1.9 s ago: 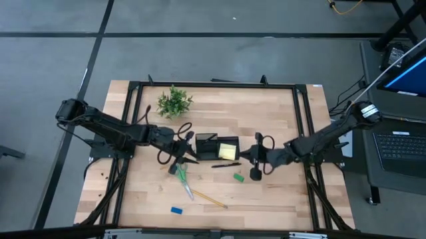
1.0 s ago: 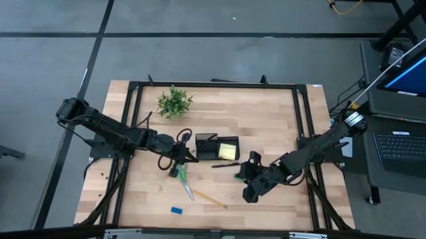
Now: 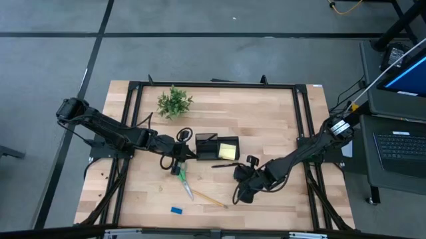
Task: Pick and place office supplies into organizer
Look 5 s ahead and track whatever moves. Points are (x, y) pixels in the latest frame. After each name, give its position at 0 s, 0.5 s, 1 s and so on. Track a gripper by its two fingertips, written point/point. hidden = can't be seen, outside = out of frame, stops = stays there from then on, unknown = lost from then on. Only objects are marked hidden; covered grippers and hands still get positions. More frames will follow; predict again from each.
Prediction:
robot's right gripper: (237, 182)/(239, 177) (237, 184)/(239, 177) (236, 181)/(238, 174) (238, 180)/(240, 174) (238, 180)/(240, 174) (239, 179)/(240, 176) (238, 179)/(239, 176) (234, 179)/(235, 175) (227, 178)/(228, 174) (214, 169)/(215, 165) (207, 162)/(208, 158)

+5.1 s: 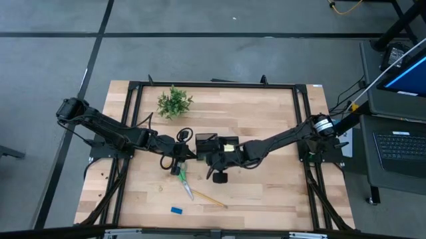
robot's right gripper: (207, 161)/(207, 157) (207, 161)/(207, 157) (208, 156)/(208, 152) (208, 155)/(208, 152) (209, 154)/(209, 151) (207, 155)/(208, 151) (207, 156)/(208, 150) (206, 156)/(206, 156) (214, 155)/(214, 155) (221, 157)/(221, 157) (230, 150)/(230, 150)

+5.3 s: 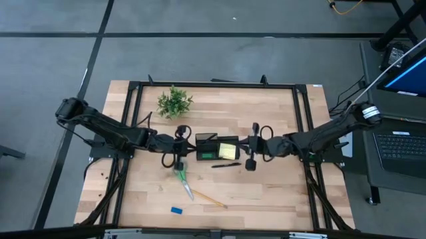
robot's left gripper: (199, 149)/(199, 149) (190, 148)/(190, 148) (187, 147)/(187, 147) (187, 152)/(187, 152) (183, 153)/(183, 154) (183, 152)/(184, 157) (182, 154)/(183, 159) (181, 156)/(183, 160) (181, 157)/(182, 159) stops

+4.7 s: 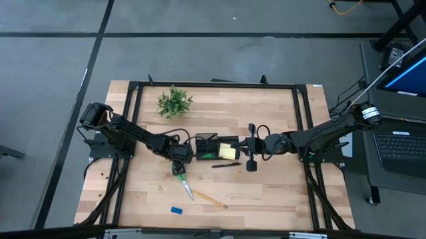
yellow pencil: (178, 159) hidden hidden (186, 136) (195, 133) (202, 134) (209, 137) (210, 137) stops
robot's left gripper: (181, 157)/(182, 158) (181, 153)/(181, 154) (181, 139)/(181, 140) (192, 134)/(192, 135) (198, 127)/(198, 129) (207, 132)/(207, 133) (211, 135)/(211, 136) (211, 134)/(211, 137) (211, 132)/(211, 136) (206, 145)/(205, 148) (197, 159)/(197, 159)
robot's right gripper: (231, 147)/(231, 146) (231, 147)/(231, 146) (231, 147)/(231, 146) (231, 147)/(231, 146) (231, 147)/(231, 146) (231, 147)/(231, 146) (231, 147)/(231, 146) (231, 147)/(231, 146) (231, 147)/(231, 146) (231, 147)/(231, 147) (220, 160)/(220, 160)

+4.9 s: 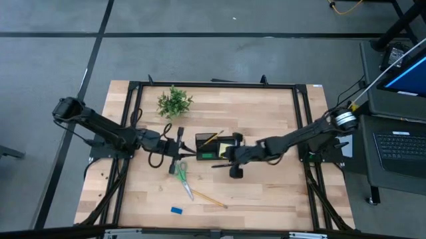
black pen: (226, 165) (226, 165) (226, 165) (226, 165) (226, 165) (226, 165) (225, 167) (221, 170) (212, 166) (206, 150) (202, 138)
robot's left gripper: (198, 155)/(198, 155) (193, 170)/(193, 170) (192, 166)/(192, 166) (192, 162)/(192, 163) (191, 160)/(191, 160) (191, 160)/(191, 160) (191, 160)/(191, 160) (191, 160)/(191, 160) (191, 160)/(191, 160) (190, 157)/(190, 157) (182, 153)/(182, 153)
robot's right gripper: (221, 156)/(221, 156) (220, 168)/(220, 168) (222, 173)/(222, 169) (224, 170)/(224, 165) (225, 171)/(225, 166) (226, 172)/(226, 168) (225, 171)/(225, 170) (221, 175)/(221, 174) (210, 169)/(210, 168) (205, 153)/(204, 152) (202, 140)/(202, 139)

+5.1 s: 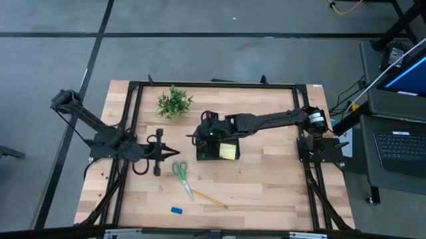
robot's left gripper: (180, 152)/(180, 152) (176, 154)/(176, 154) (176, 153)/(176, 153) (177, 153)/(177, 153) (177, 153)/(177, 153) (177, 153)/(177, 153) (178, 159)/(178, 160) (181, 162)/(181, 164) (182, 162)/(181, 165) stops
robot's right gripper: (200, 138)/(200, 137) (197, 132)/(197, 131) (203, 132)/(203, 131) (203, 135)/(203, 133) (202, 136)/(204, 132) (197, 142)/(198, 137) (191, 145)/(191, 145) (205, 160)/(205, 160) (211, 181)/(211, 179) (214, 187)/(214, 187) (212, 197)/(212, 197)

